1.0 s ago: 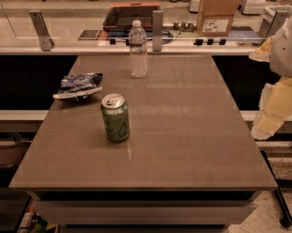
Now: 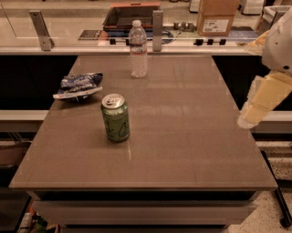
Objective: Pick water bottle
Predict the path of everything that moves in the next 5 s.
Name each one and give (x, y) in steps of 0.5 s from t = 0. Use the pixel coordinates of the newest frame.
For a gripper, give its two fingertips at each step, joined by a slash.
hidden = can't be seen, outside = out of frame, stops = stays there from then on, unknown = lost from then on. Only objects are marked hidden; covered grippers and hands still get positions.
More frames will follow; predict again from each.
robot gripper with yellow fingers: (243, 124)/(245, 48) (219, 104)/(235, 41) (198, 90)/(225, 40) (179, 82)/(214, 42) (173, 76)/(211, 38) (169, 73)/(207, 37) (156, 71)/(191, 43) (145, 67)/(178, 42) (138, 60)/(170, 35) (132, 54)/(159, 33) (126, 49)/(149, 30)

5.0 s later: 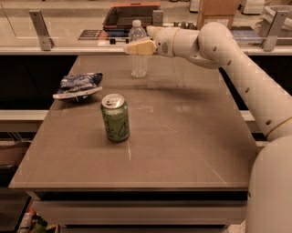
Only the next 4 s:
clear plastic water bottle: (138, 50) (136, 50) (135, 50) (134, 50) (134, 47) (142, 37) (151, 27) (158, 18) (161, 10)
robot gripper with yellow fingers: (126, 49)/(149, 30) (125, 44)/(135, 34) (125, 44)/(133, 35) (125, 44)/(132, 35) (125, 40)/(133, 32) (133, 30)/(141, 21) (142, 19)/(150, 10) (147, 9)/(155, 2) (151, 1)/(159, 0)

